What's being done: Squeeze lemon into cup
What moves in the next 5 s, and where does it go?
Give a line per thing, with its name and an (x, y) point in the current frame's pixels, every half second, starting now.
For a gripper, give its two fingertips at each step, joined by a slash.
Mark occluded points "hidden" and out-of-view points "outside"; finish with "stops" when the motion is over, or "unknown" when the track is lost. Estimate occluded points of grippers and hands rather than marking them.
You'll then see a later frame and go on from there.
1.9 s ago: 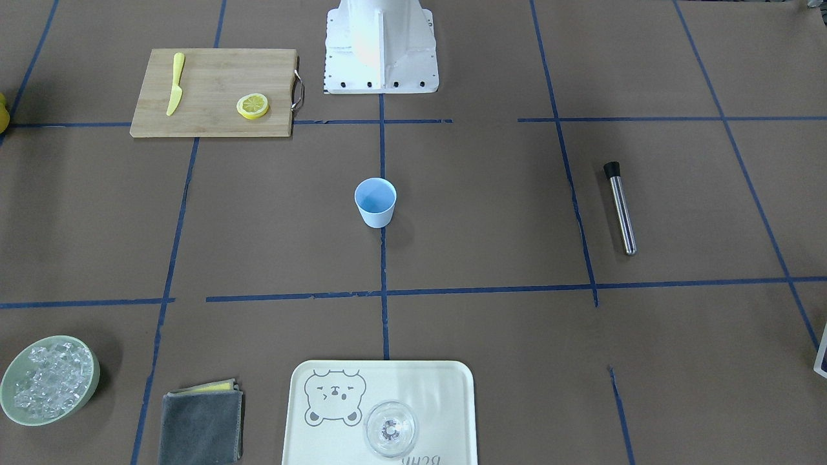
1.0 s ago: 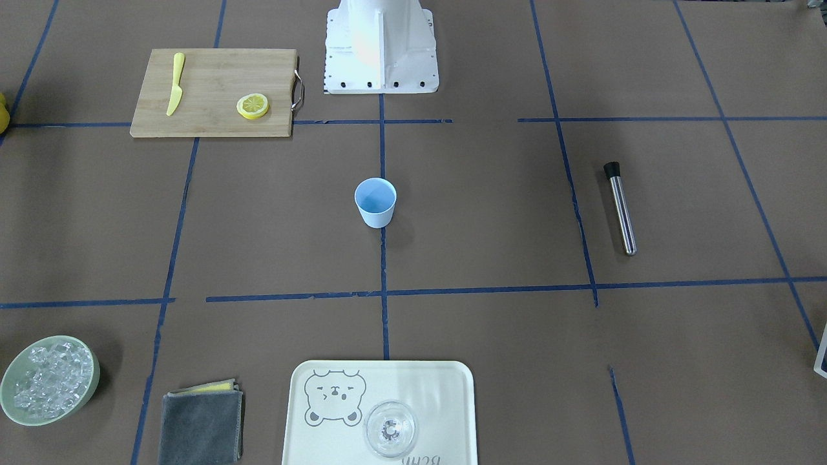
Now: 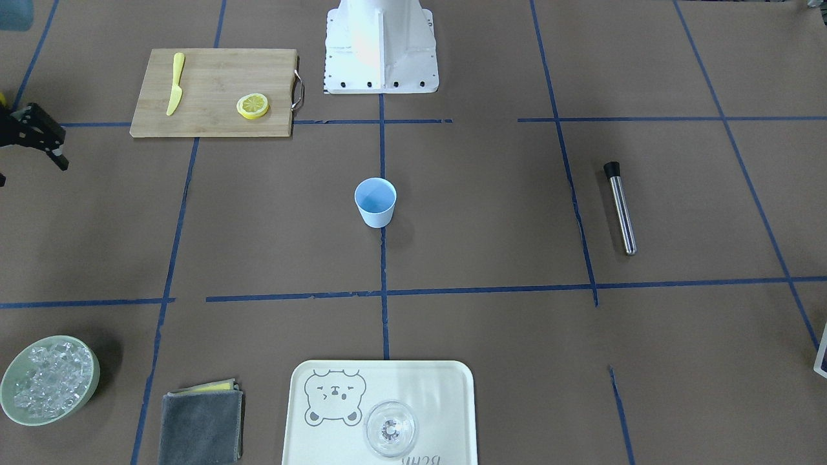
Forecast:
robot's right gripper: (61, 168)/(2, 184) (167, 135)/(118, 143) (228, 116)/(184, 122) (252, 106)/(210, 110) (265, 102)/(223, 106) (274, 106)/(232, 108) (272, 107)/(231, 109) (271, 107)/(232, 109) stops

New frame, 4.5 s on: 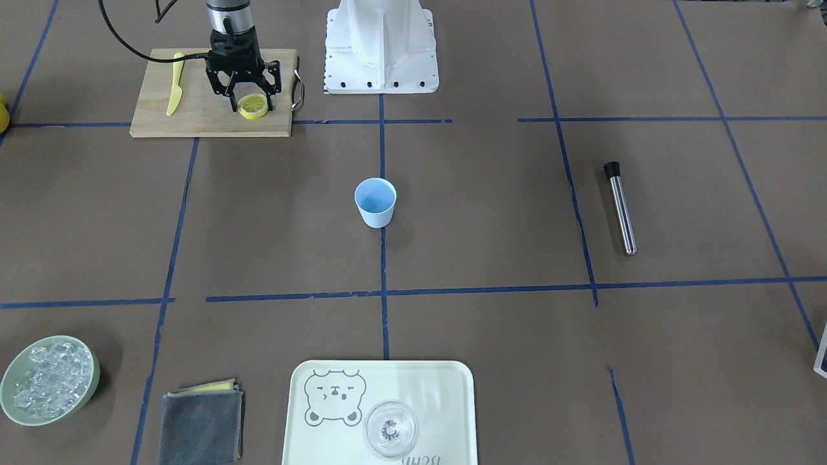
lemon slice: (253, 103) (254, 103) (254, 102) (254, 100) (254, 98) (264, 92) (281, 84) (305, 84) (337, 114) (366, 147) (372, 172)
lemon slice: (253, 107) (254, 110) (254, 113) (255, 114) (255, 115) (265, 110) (282, 102) (305, 104) (335, 135) (363, 171) (368, 195)
robot's right gripper: (268, 110)/(237, 111) (268, 111)/(238, 111) (266, 110)/(244, 111) (264, 110)/(247, 111) (265, 109)/(248, 110) (271, 101)/(254, 102) (290, 95)/(273, 96) (319, 94)/(302, 95) (350, 124)/(333, 124) (380, 162)/(362, 161) (381, 183)/(363, 182)

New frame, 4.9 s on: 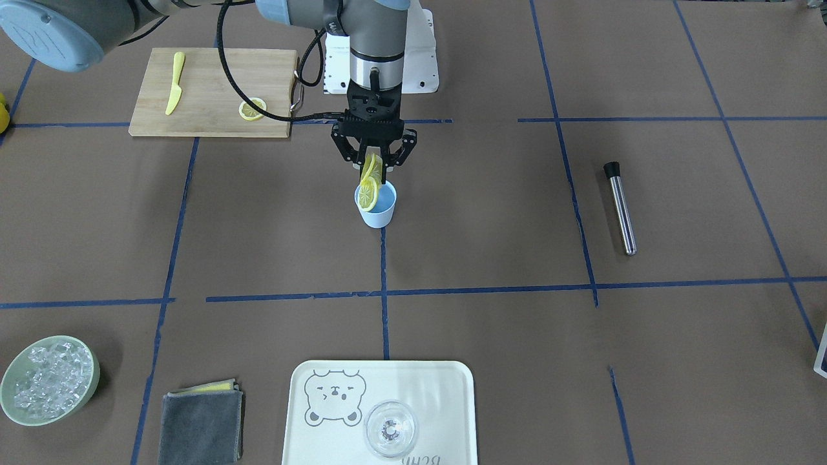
lemon slice: (372, 171) (374, 181) (376, 184) (378, 180) (377, 189) (376, 198) stops
lemon slice: (368, 194) (370, 203) (372, 206) (374, 207) (372, 235) (370, 264) stops
robot's left gripper: outside outside outside outside outside outside outside outside outside/(789, 174) (762, 220)/(711, 206) (694, 228)/(655, 223)
robot's right gripper: (381, 181)/(363, 180) (382, 197)/(365, 196) (386, 193)/(368, 191) (389, 188)/(368, 187) (396, 187)/(355, 184) (397, 186)/(349, 184) (332, 209)/(278, 214) (183, 241)/(118, 258) outside outside outside

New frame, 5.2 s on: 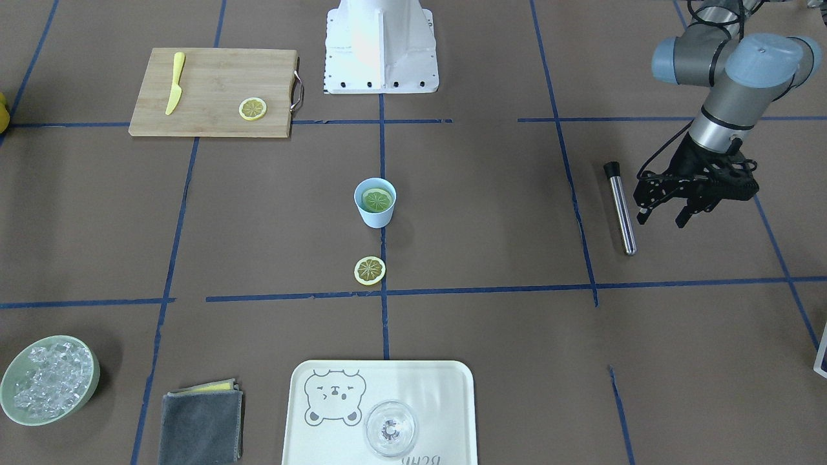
steel muddler with black tip: (620, 208) (620, 208) (620, 208) (620, 208) (620, 208) (589, 204) (554, 200) (479, 169) (419, 149) (400, 161) (381, 172)
robot's left gripper: (679, 227)/(642, 224) (660, 226)/(625, 223) (643, 229)/(612, 226) (637, 235)/(607, 232) (632, 236)/(613, 234) (624, 235)/(611, 234) (561, 230)/(547, 224) (502, 188)/(489, 174) (395, 148)/(384, 131) (369, 165)/(358, 151) (356, 181)/(346, 168)

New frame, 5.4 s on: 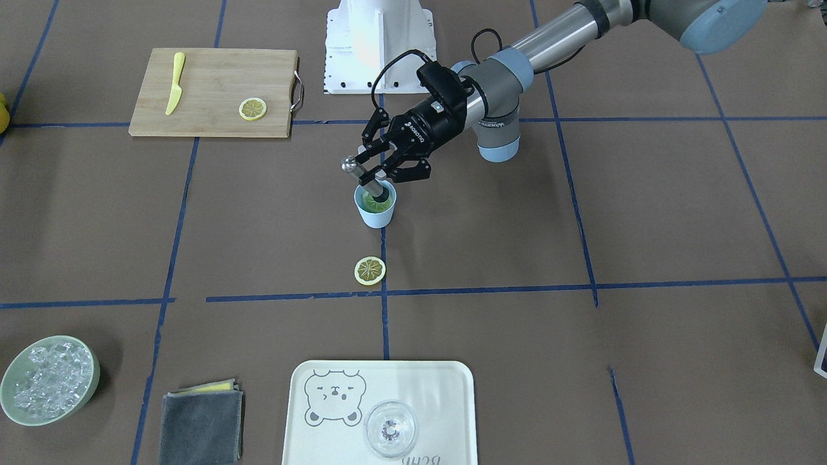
steel muddler with black tip: (367, 181) (368, 182) (372, 181) (376, 179) (392, 182) (475, 209) (583, 223) (628, 229) (641, 232) (636, 230) (625, 227)
robot's left gripper: (355, 184)/(345, 171) (357, 190)/(347, 178) (351, 177)/(341, 164) (353, 165)/(342, 151) (378, 188)/(365, 175) (464, 226)/(450, 214) (588, 250)/(572, 242) (643, 250)/(628, 247) (660, 260)/(645, 260) (642, 256)/(628, 257) (624, 251)/(610, 251)

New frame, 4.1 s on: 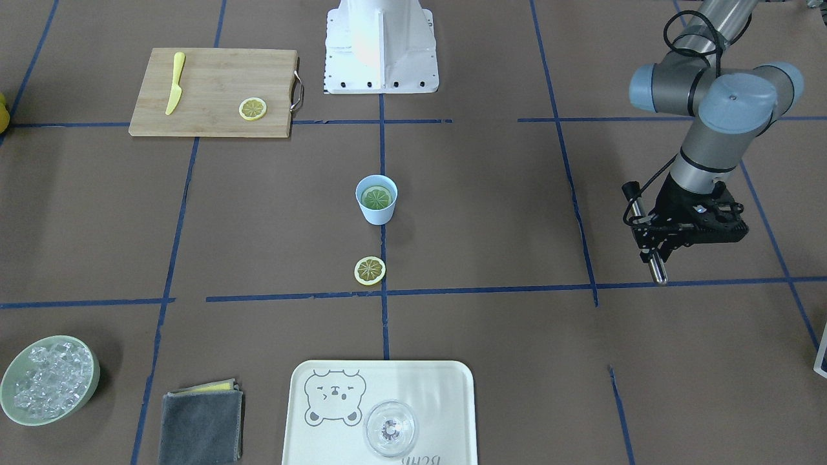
steel muddler with black tip: (645, 232) (633, 229) (622, 226) stops
robot's left gripper: (660, 261)/(646, 262) (633, 254)/(620, 254) (625, 252)/(611, 252) (629, 251)/(616, 252) (636, 250)/(614, 251) (654, 244)/(607, 241) (815, 247)/(750, 236) outside outside outside outside

